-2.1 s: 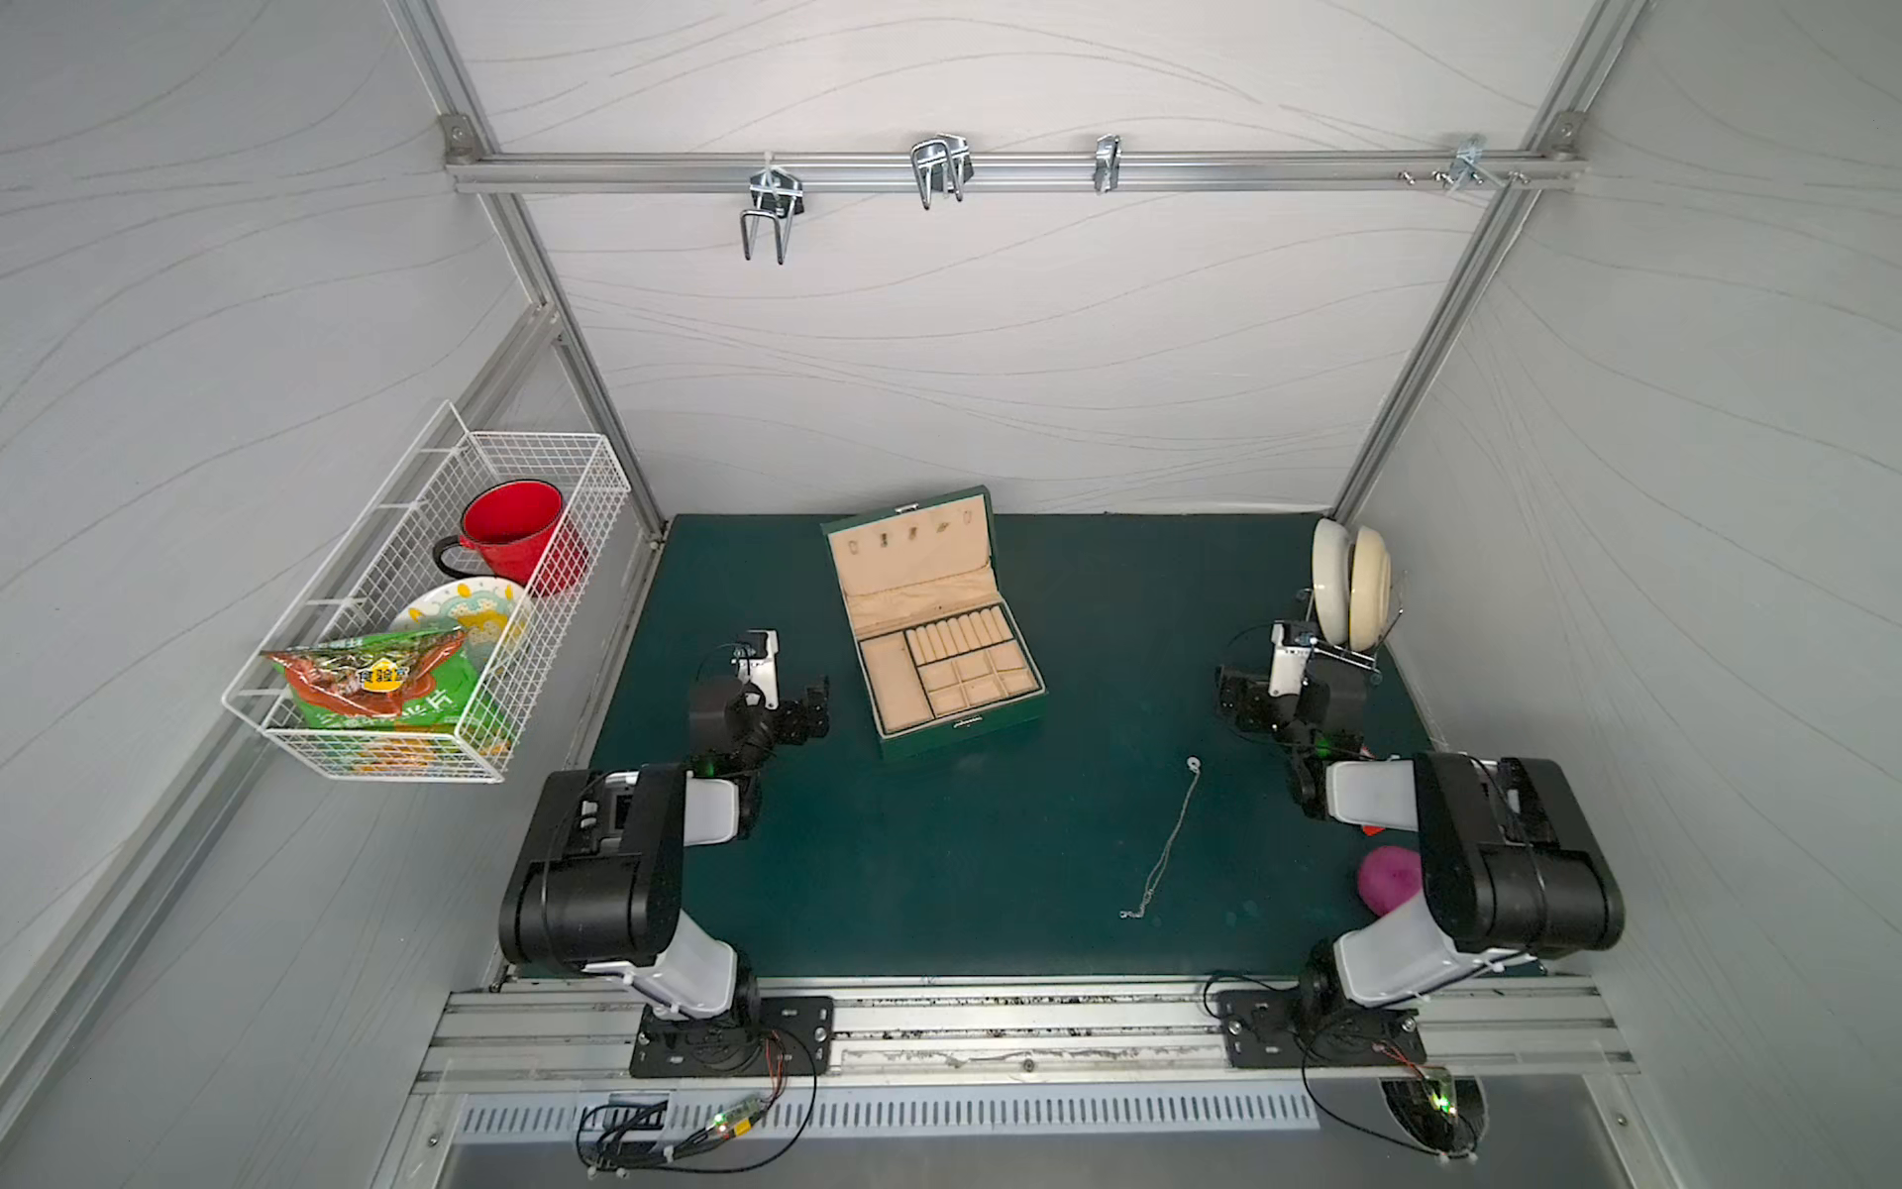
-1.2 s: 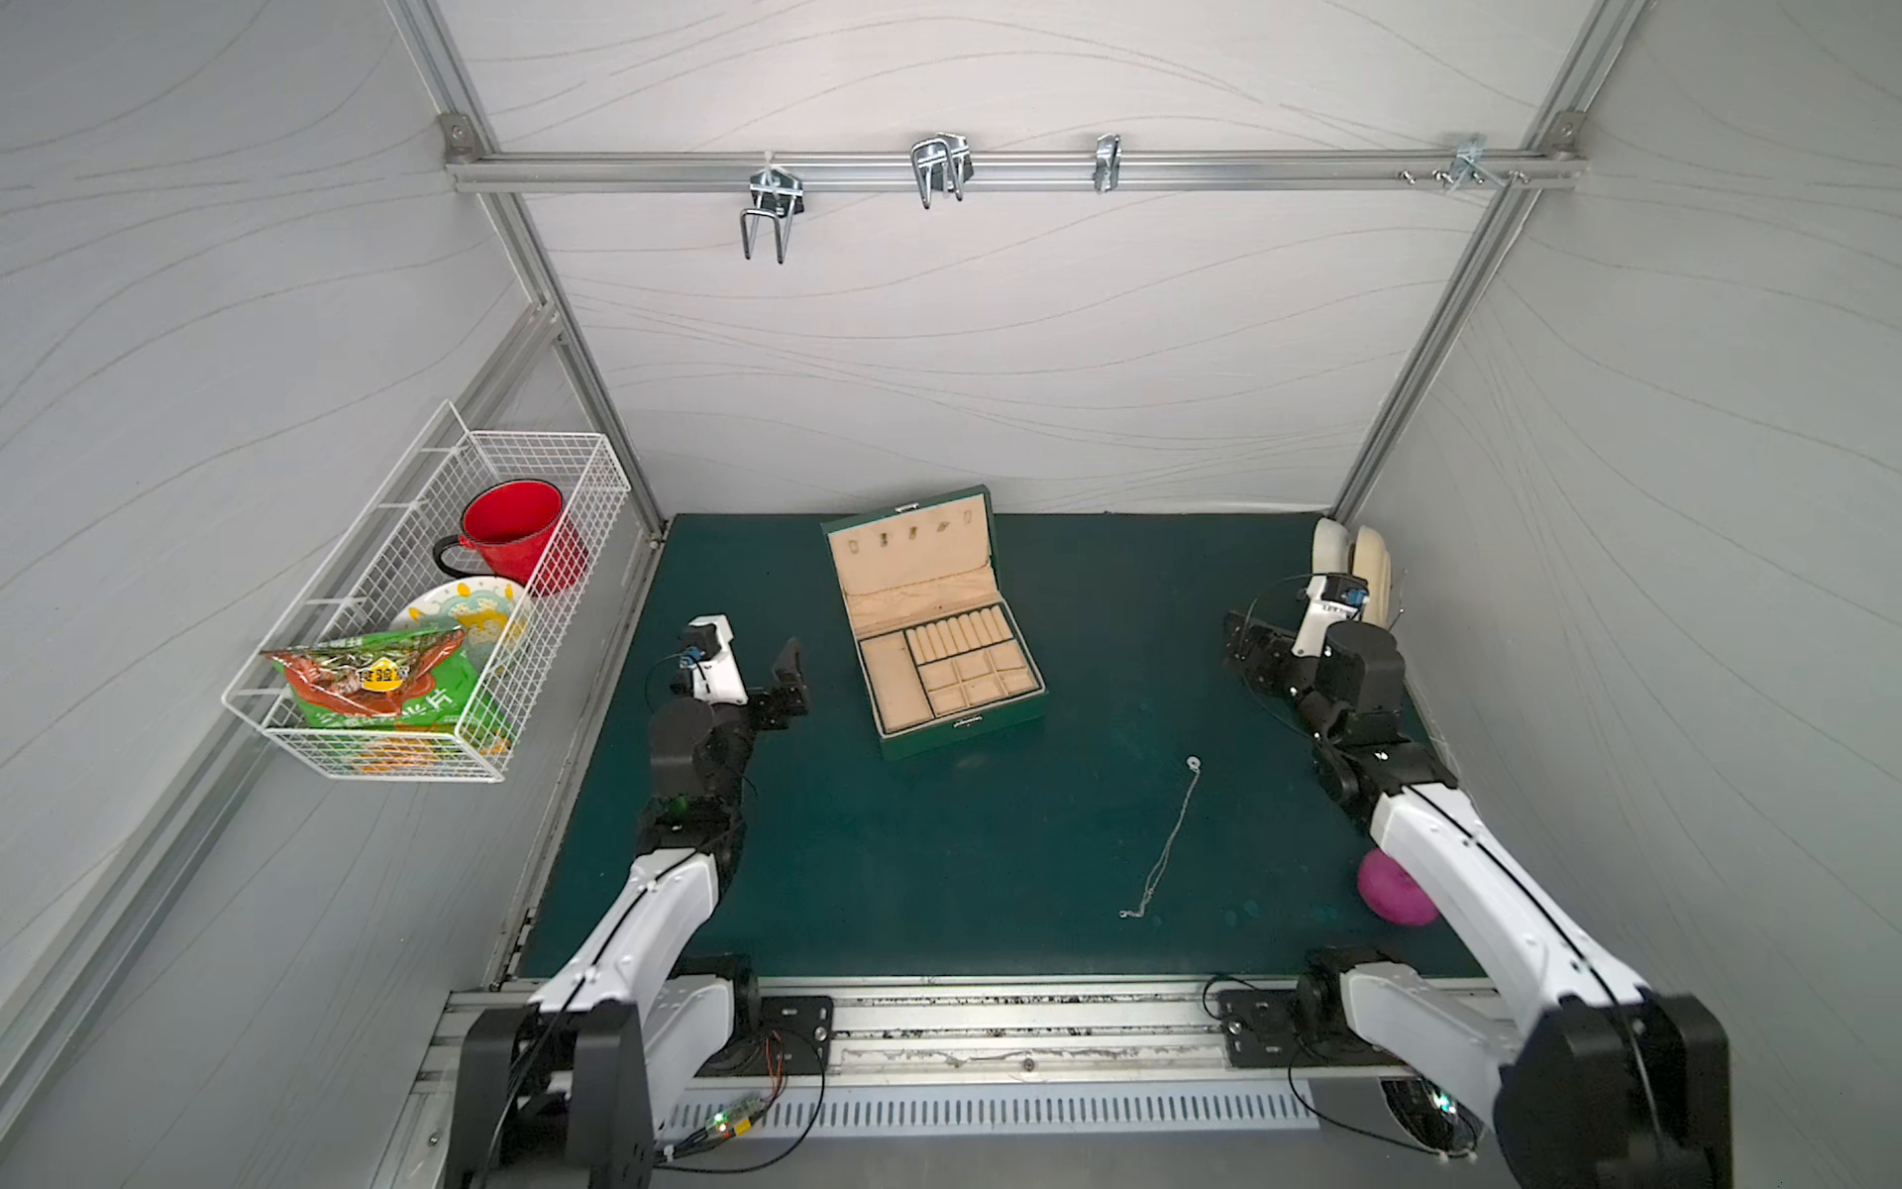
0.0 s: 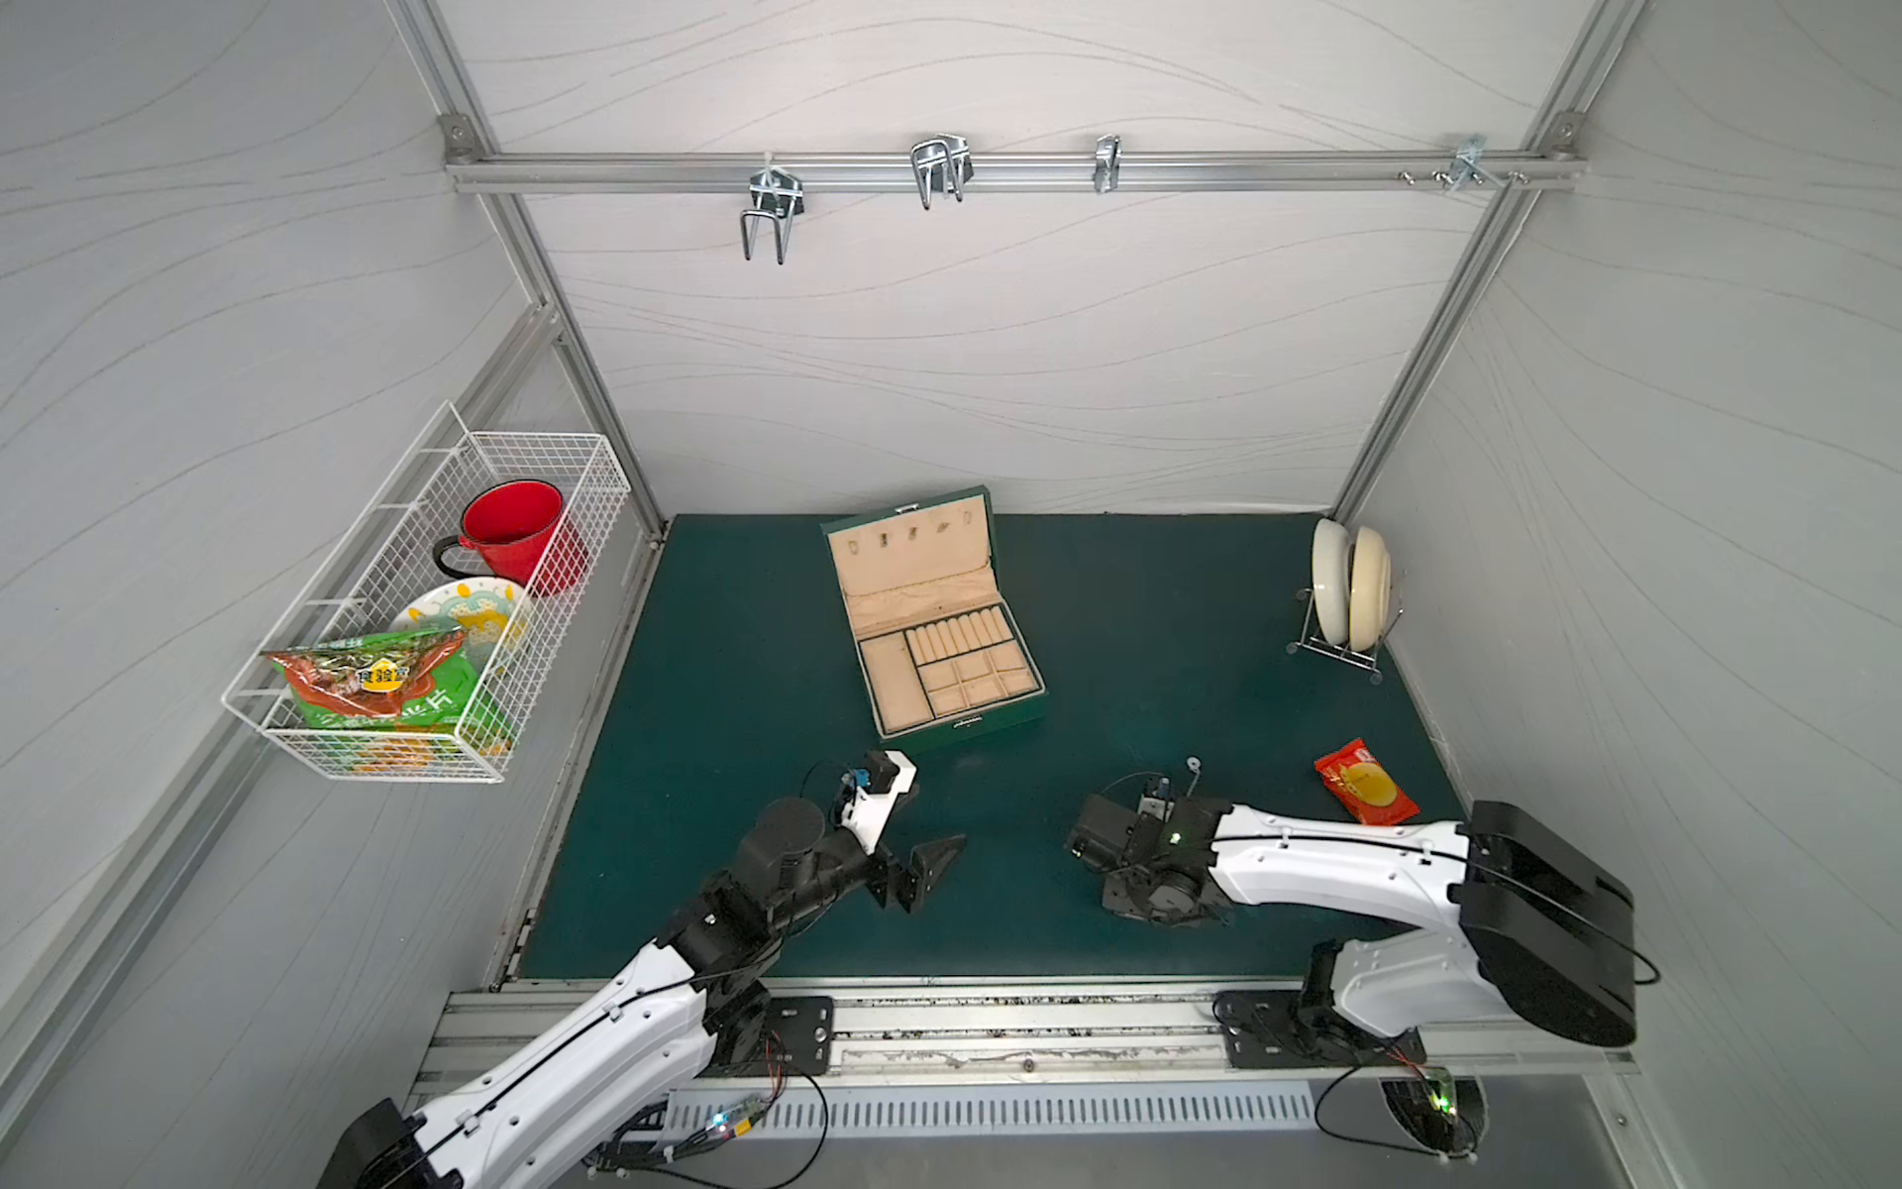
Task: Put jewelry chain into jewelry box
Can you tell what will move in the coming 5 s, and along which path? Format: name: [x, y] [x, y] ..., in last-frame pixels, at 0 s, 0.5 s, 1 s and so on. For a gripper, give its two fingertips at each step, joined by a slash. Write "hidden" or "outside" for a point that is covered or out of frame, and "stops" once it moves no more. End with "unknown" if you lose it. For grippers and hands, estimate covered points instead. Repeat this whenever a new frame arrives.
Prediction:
silver jewelry chain: [1165, 841] [1165, 841] hidden [1156, 817] [1151, 816] [1155, 812] [1138, 810] [1077, 812] [1038, 842] [1092, 835] [1094, 838]
left gripper: [966, 838]/[918, 904] [1004, 889]/[945, 942] [1066, 890]/[1011, 929] [1130, 880]/[1076, 907] [1151, 875]/[1108, 893] [1144, 853]/[1132, 861] [1096, 834]/[1088, 840] [1066, 783]/[1060, 792] [1071, 798]/[1065, 807] [1100, 807]/[1094, 816] [1110, 814]/[1104, 823]
right gripper: [1106, 868]/[1117, 907] [1123, 874]/[1129, 901] [1151, 833]/[1156, 846] [1164, 792]/[1168, 805] [1163, 775]/[1166, 787] [1171, 770]/[1174, 782] [1181, 770]/[1184, 782] [1136, 796]/[1133, 815] [1122, 795]/[1106, 836] [1106, 802]/[1085, 857] [1104, 802]/[1087, 835]

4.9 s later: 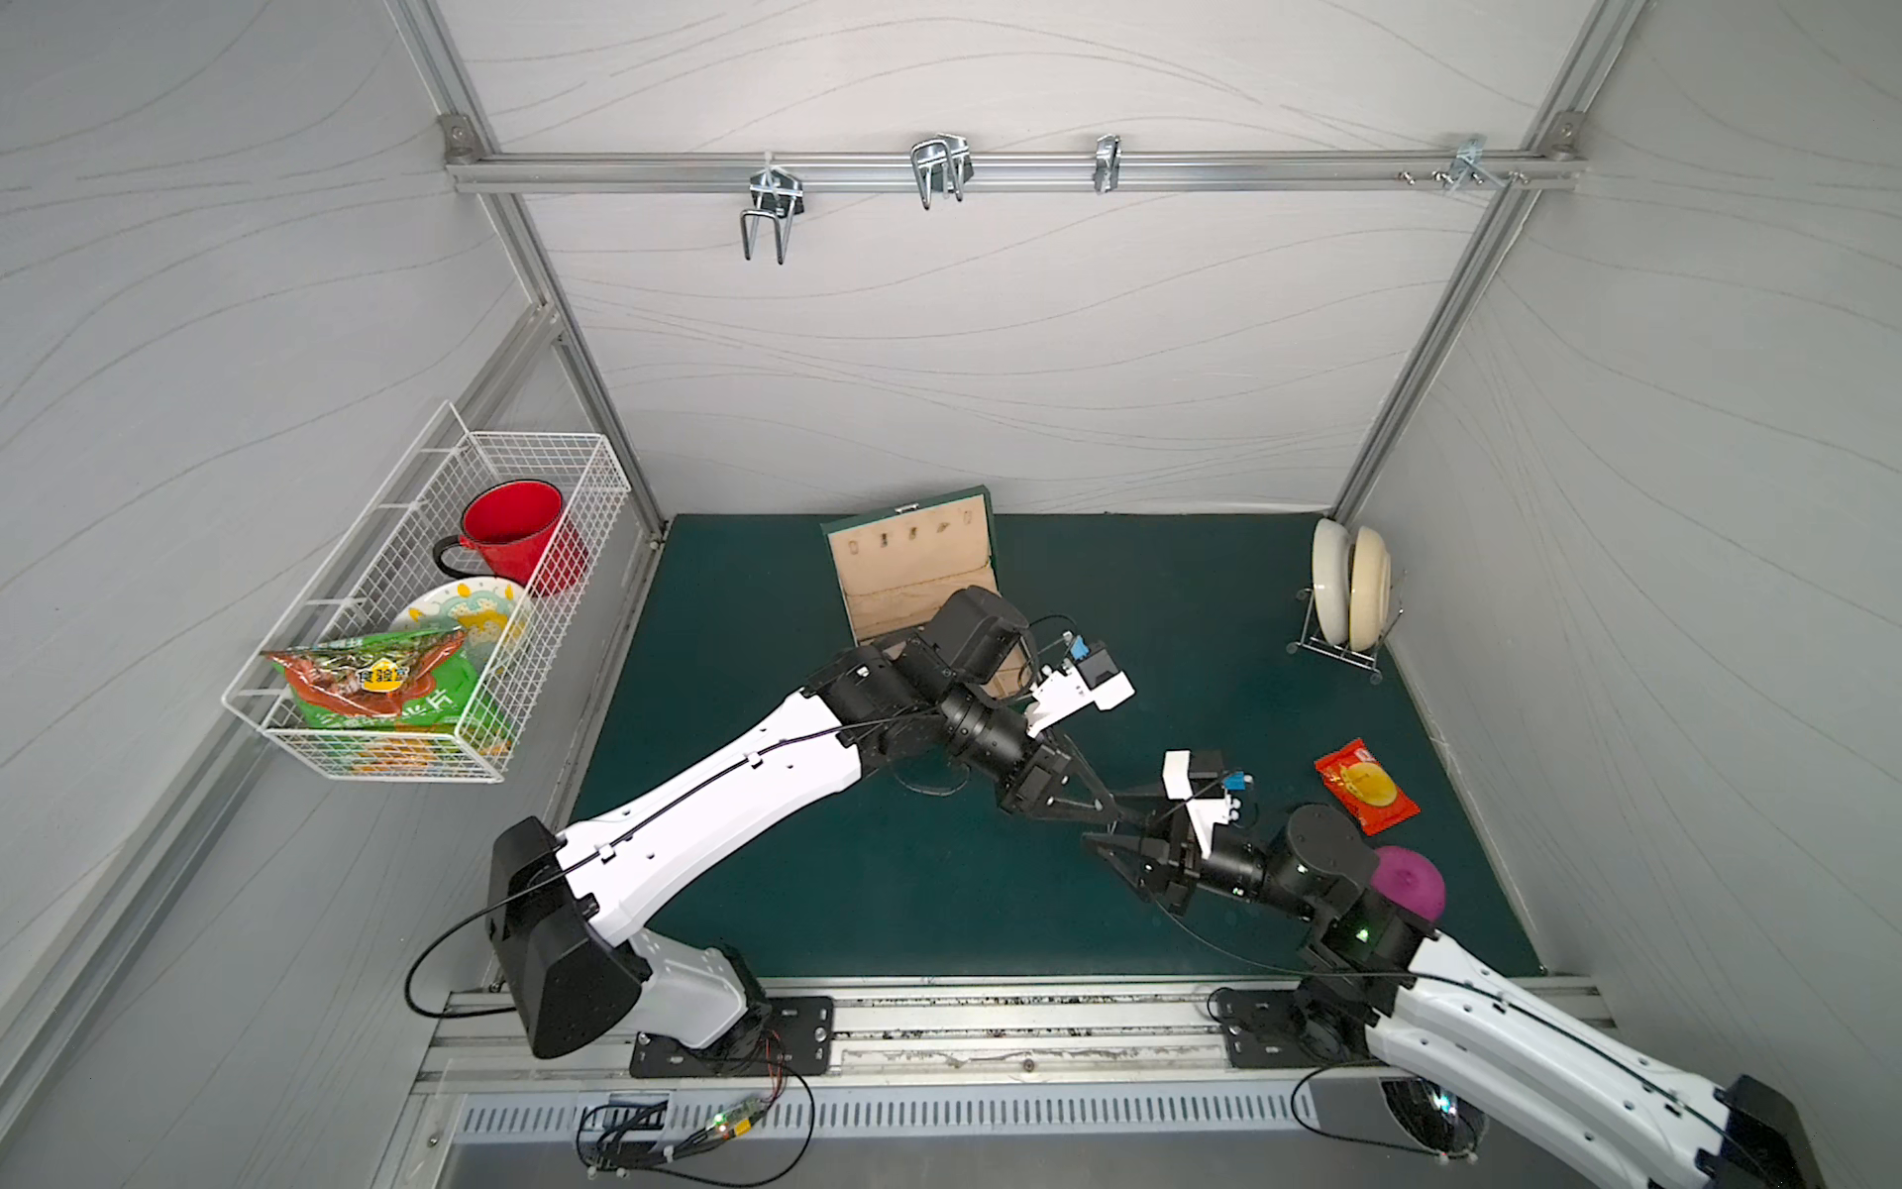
green jewelry box: [933, 621] [933, 621] [933, 621] [933, 621] [933, 621] [933, 621] [946, 653] [999, 743] stops
silver jewelry chain: [1100, 835] [1073, 847] [1095, 812] [1093, 790] [1113, 782] [1112, 782] [1109, 779] [1100, 788] [1097, 796] [1108, 791] [1114, 788]
left gripper: [1112, 814]/[1106, 823] [1103, 811]/[1097, 820] [1074, 818]/[1066, 827] [1037, 795]/[1031, 809] [970, 735]/[964, 770] [916, 715]/[906, 736] [892, 739]/[877, 752] [918, 785]/[903, 794] [980, 704]/[951, 746] [1022, 663]/[975, 710] [1019, 660]/[975, 702]
right gripper: [1106, 800]/[1085, 838] [1100, 811]/[1097, 823] [1105, 793]/[1108, 805] [1119, 766]/[1122, 778] [1112, 761]/[1115, 773] [1114, 759]/[1117, 771] [1112, 758]/[1115, 770] [1126, 758]/[1129, 770] [1121, 766]/[1124, 778] stops

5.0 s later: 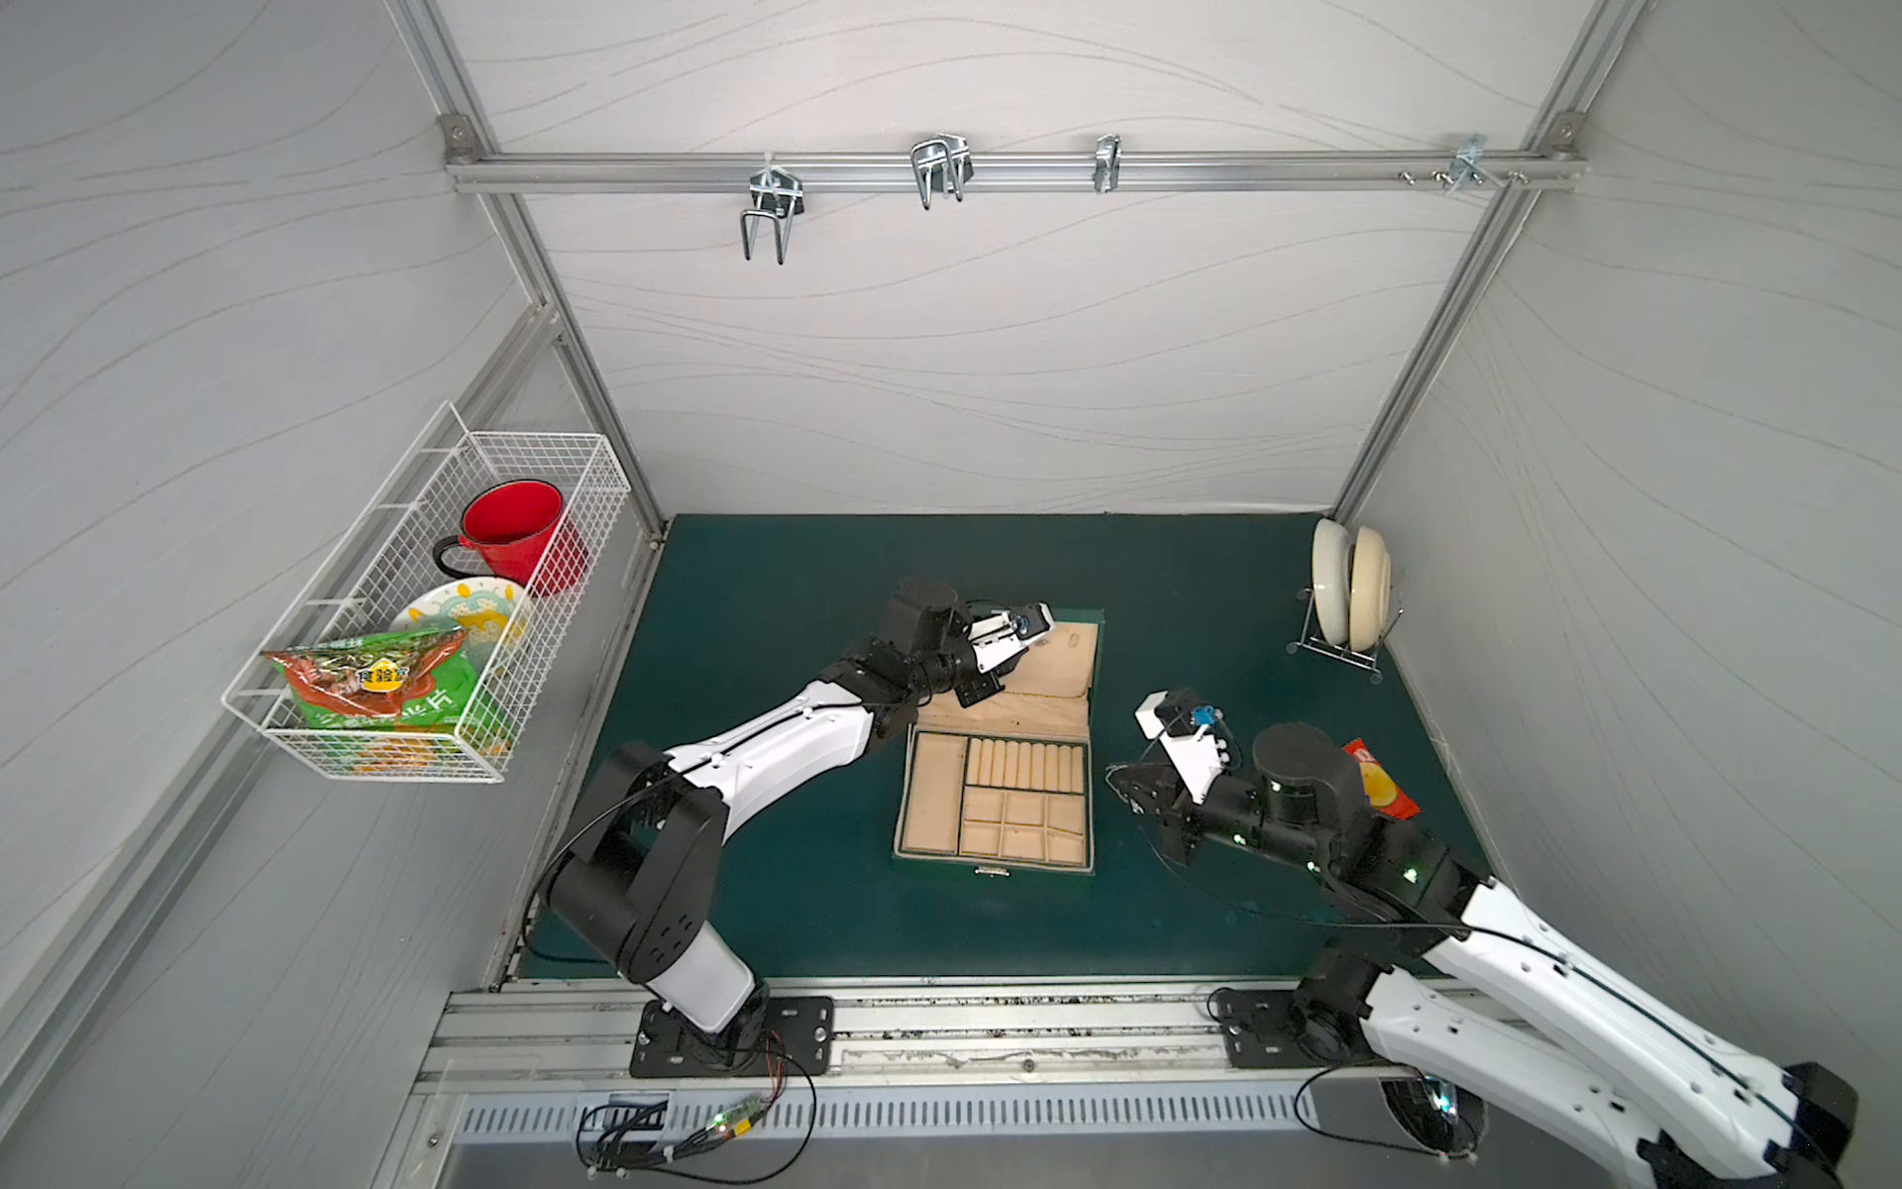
silver jewelry chain: [1114, 788] [1106, 791] [1085, 800] [1088, 764] [1070, 761] [1069, 759] [1070, 757] [1070, 755] [1025, 719] [1004, 690] [996, 678]
left gripper: [1019, 660]/[975, 702] [1007, 678]/[966, 716] [999, 707]/[957, 746] [1031, 716]/[972, 770] [1049, 739]/[1051, 785] [1063, 749]/[1076, 784] [1069, 752]/[1076, 776] [1067, 752]/[1064, 764] [1013, 696]/[1007, 704] [990, 672]/[984, 684] [987, 661]/[981, 673]
right gripper: [1108, 770]/[1112, 782] [1112, 770]/[1114, 782] [1106, 770]/[1108, 782] [1088, 740]/[1091, 752] [1075, 743]/[1078, 755] [1075, 741]/[1078, 753] [1076, 739]/[1079, 751] [1076, 737]/[1079, 749] [1040, 696]/[1046, 707] [1019, 660]/[1025, 672] [1008, 649]/[1014, 661]

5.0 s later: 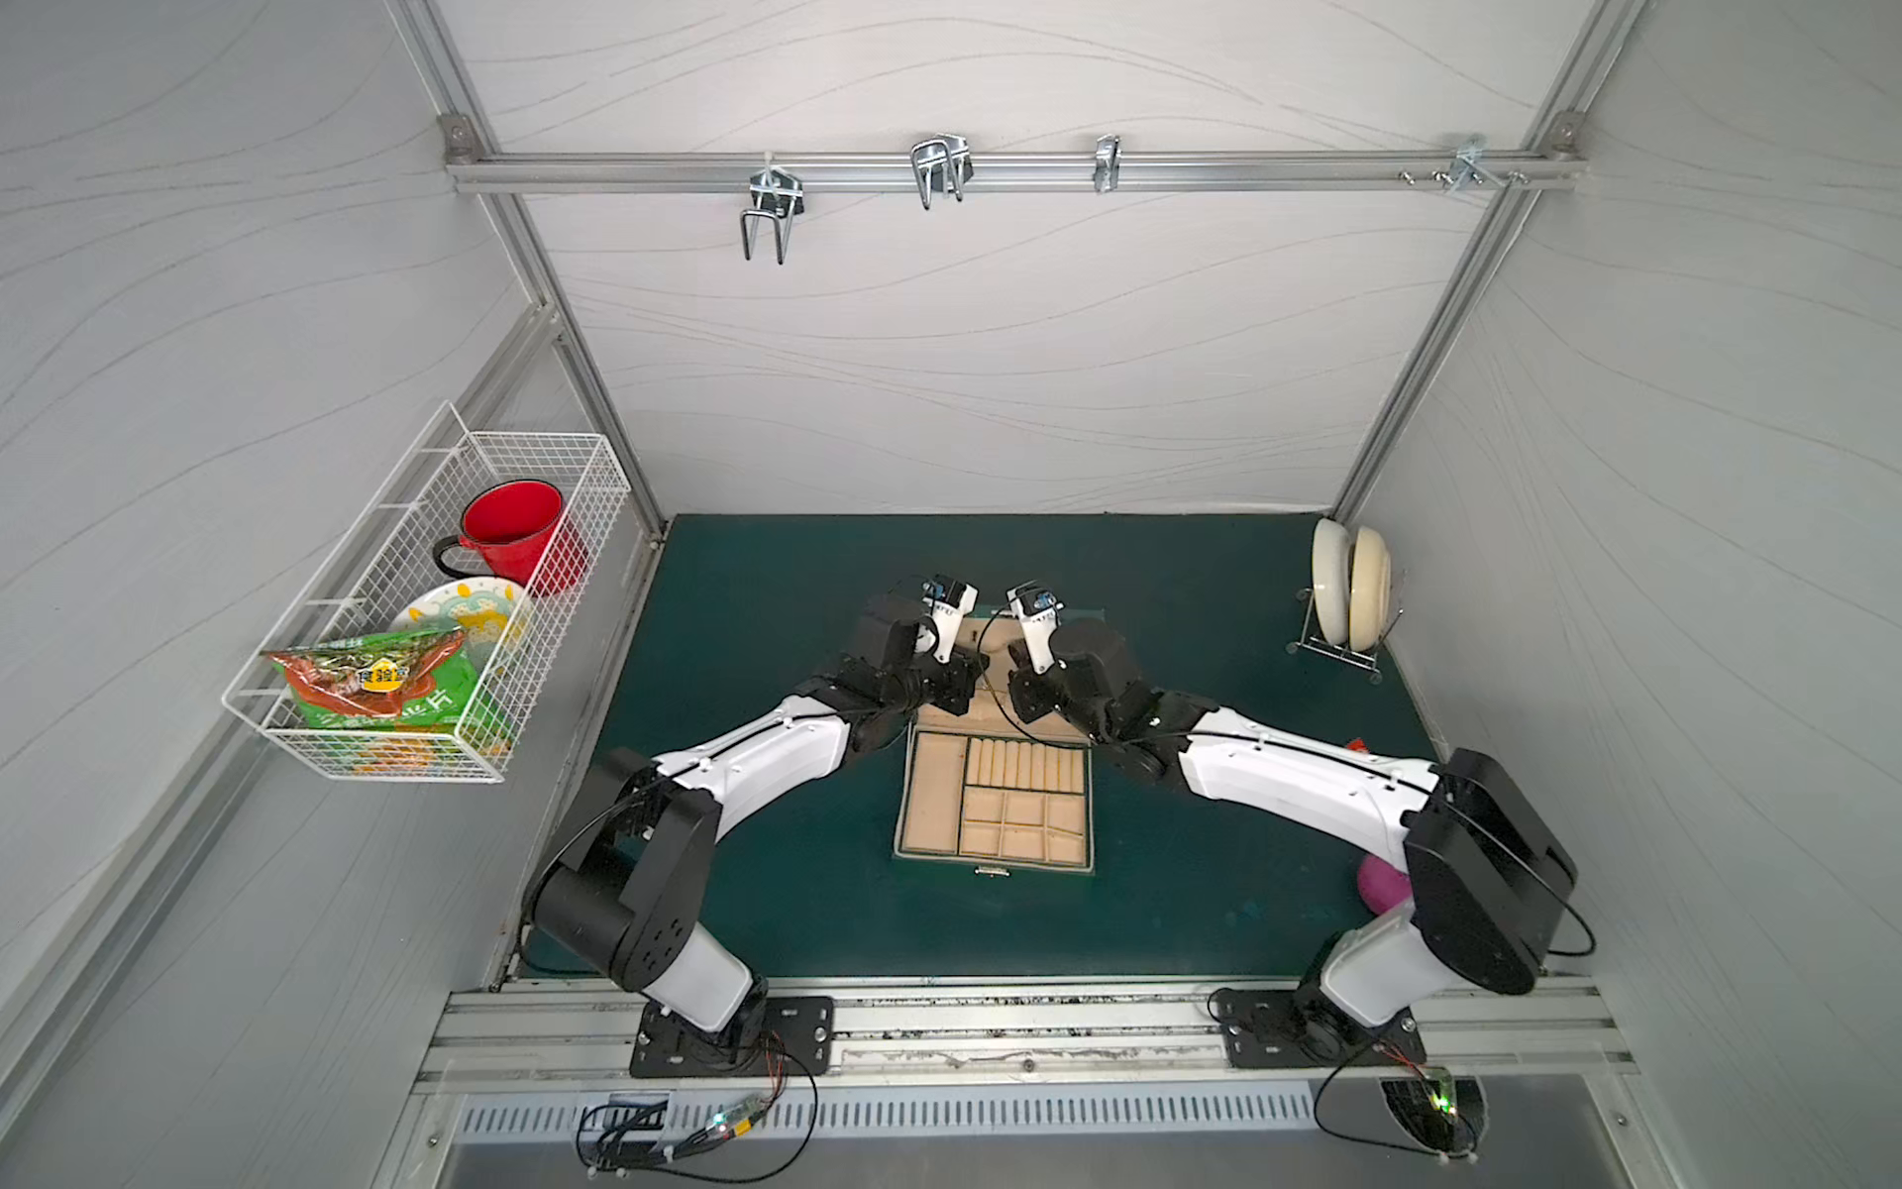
left gripper: [987, 660]/[981, 672] [994, 655]/[989, 667] [993, 651]/[987, 663] [990, 648]/[984, 660] [987, 640]/[981, 652] [992, 648]/[987, 660] [990, 651]/[984, 663] [990, 654]/[984, 666] [995, 654]/[986, 674] [988, 662]/[966, 703] [948, 728]/[927, 775]
right gripper: [1007, 648]/[1013, 660] [1015, 640]/[1019, 652] [1015, 640]/[1018, 652] [1013, 642]/[1016, 654] [1013, 639]/[1016, 651] [1013, 639]/[1016, 651] [1010, 639]/[1013, 651] [1008, 636]/[1011, 648] [1007, 636]/[1010, 656] [1013, 657]/[1036, 698] [1013, 643]/[1060, 683]

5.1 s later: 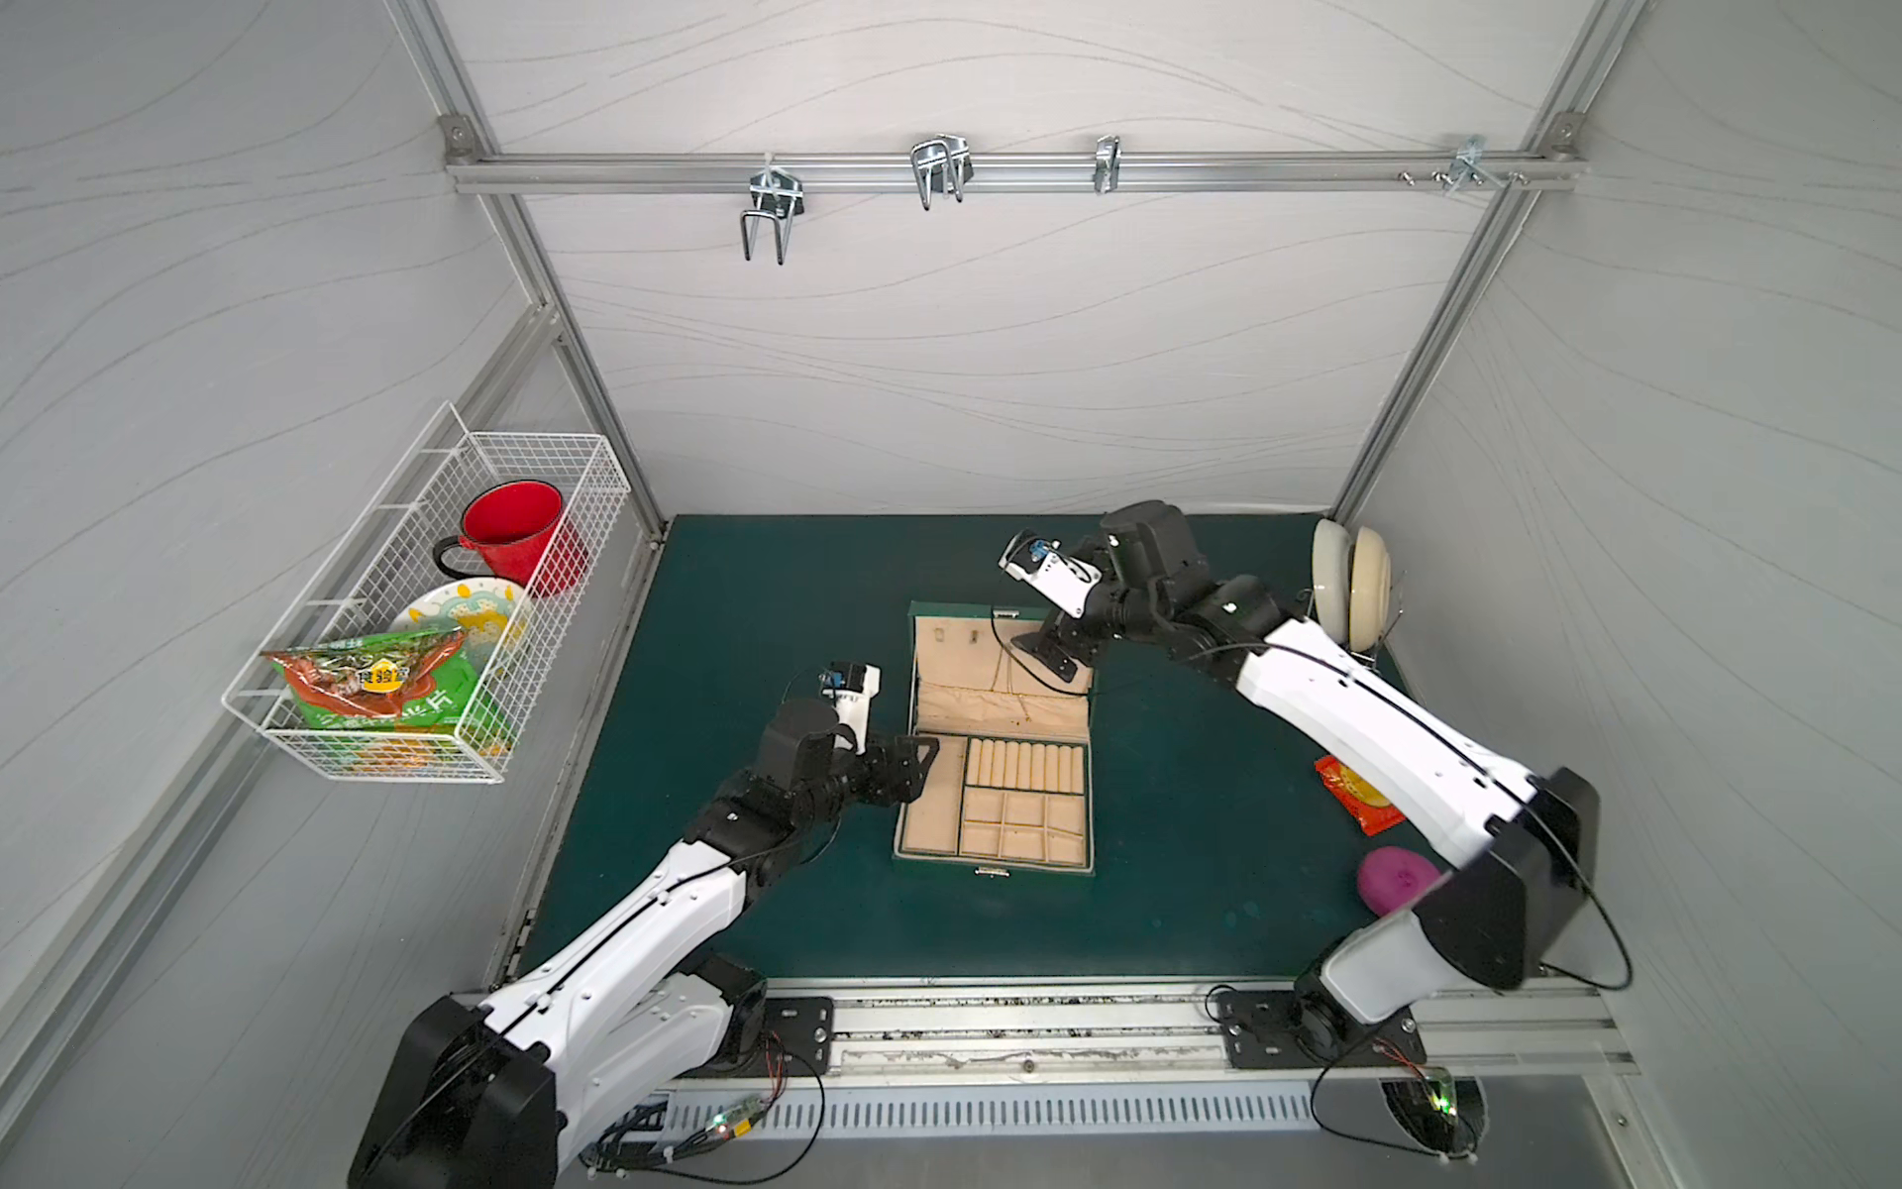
left gripper: [939, 743]/[918, 791] [941, 793]/[916, 836] [942, 815]/[915, 856] [940, 821]/[915, 864] [929, 816]/[908, 867] [952, 753]/[924, 803] [975, 738]/[954, 762] [969, 716]/[947, 740] [966, 725]/[938, 751] [963, 736]/[927, 765] [963, 737]/[924, 767]
right gripper: [1013, 639]/[1064, 678] [1004, 650]/[1050, 671] [1006, 641]/[1053, 659] [1014, 638]/[1061, 660] [1028, 636]/[1073, 667] [1071, 655]/[1111, 702] [1073, 697]/[1100, 733] [1066, 693]/[1094, 732] [1049, 696]/[1077, 736] [1009, 697]/[1031, 735] [991, 699]/[1004, 734]

